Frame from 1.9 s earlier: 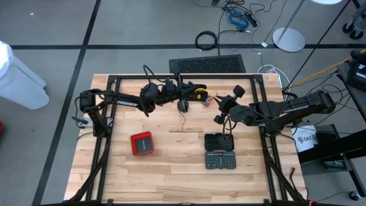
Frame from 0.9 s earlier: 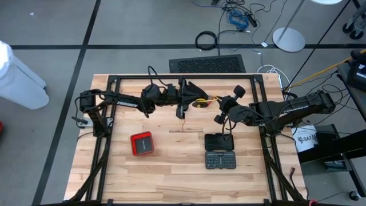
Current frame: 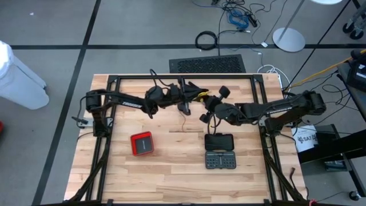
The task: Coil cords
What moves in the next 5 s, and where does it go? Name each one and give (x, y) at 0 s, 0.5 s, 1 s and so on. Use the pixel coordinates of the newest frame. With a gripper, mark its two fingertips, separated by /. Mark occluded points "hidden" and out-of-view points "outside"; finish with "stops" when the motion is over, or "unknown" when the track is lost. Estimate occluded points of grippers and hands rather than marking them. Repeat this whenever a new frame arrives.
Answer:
robot's right gripper: (202, 97)/(202, 97) (202, 97)/(202, 97) (213, 109)/(213, 108) (225, 110)/(229, 106) (219, 104)/(222, 100) (209, 100)/(212, 95) (207, 95)/(209, 91) (207, 93)/(209, 91) (207, 93)/(208, 93) (205, 98)/(205, 98) (206, 98)/(206, 98)

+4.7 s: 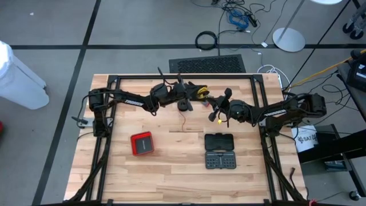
black spool of yellow wire: (201, 92) (203, 88) (202, 92) (201, 97) (203, 98) (205, 99) (206, 100) (206, 101) (206, 102) stops
robot's left gripper: (202, 87)/(202, 87) (202, 82)/(203, 82) (205, 86)/(205, 86) (204, 91)/(204, 92) (207, 95)/(207, 95) (207, 94)/(207, 94) (207, 93)/(207, 94) (207, 94)/(207, 95) (207, 94)/(207, 95) (208, 96)/(208, 96) (209, 98)/(209, 99)
robot's right gripper: (206, 98)/(206, 98) (200, 97)/(200, 97) (195, 100)/(195, 100) (203, 101)/(203, 101) (212, 98)/(212, 98) (209, 107)/(210, 105) (200, 103)/(202, 100) (201, 103)/(202, 101) (208, 108)/(209, 106) stops

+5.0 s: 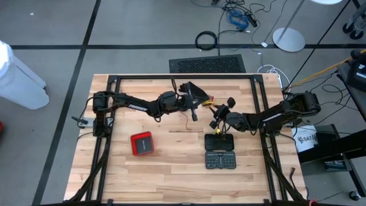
black spool of yellow wire: (206, 104) (207, 104) (207, 103) (207, 102) (205, 100) (202, 102) (205, 102) (205, 96) (205, 99) (202, 102) (199, 104)
robot's right gripper: (209, 107)/(211, 105) (209, 107)/(211, 105) (205, 107)/(205, 106) (194, 107)/(194, 107) (198, 106)/(198, 106) (202, 104)/(202, 104) (213, 100)/(213, 100) (208, 98)/(209, 97) (200, 104)/(201, 103) (199, 107)/(200, 107) (193, 122)/(194, 120)

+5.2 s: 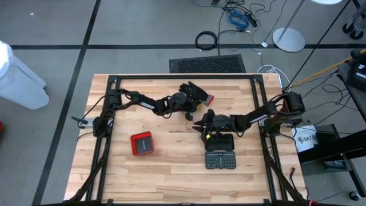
robot's left gripper: (201, 102)/(201, 102) (200, 108)/(200, 108) (200, 110)/(198, 115) (199, 113)/(196, 121) (202, 122)/(199, 131) (202, 116)/(200, 126) (193, 101)/(192, 113) (165, 91)/(168, 101) (145, 91)/(150, 99) (142, 92)/(146, 101) (142, 93)/(147, 102)
robot's right gripper: (193, 126)/(194, 123) (197, 128)/(199, 125) (203, 127)/(204, 123) (208, 122)/(210, 118) (208, 122)/(210, 118) (208, 122)/(210, 117) (232, 112)/(232, 107) (249, 114)/(249, 109) (243, 118)/(243, 113) (235, 119)/(235, 114) (231, 122)/(231, 117)

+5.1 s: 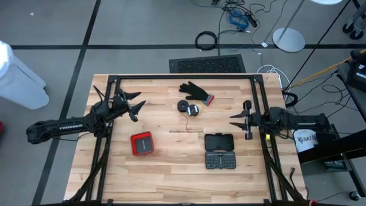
robot's right gripper: (230, 123)/(230, 118) (230, 116)/(231, 112) stops

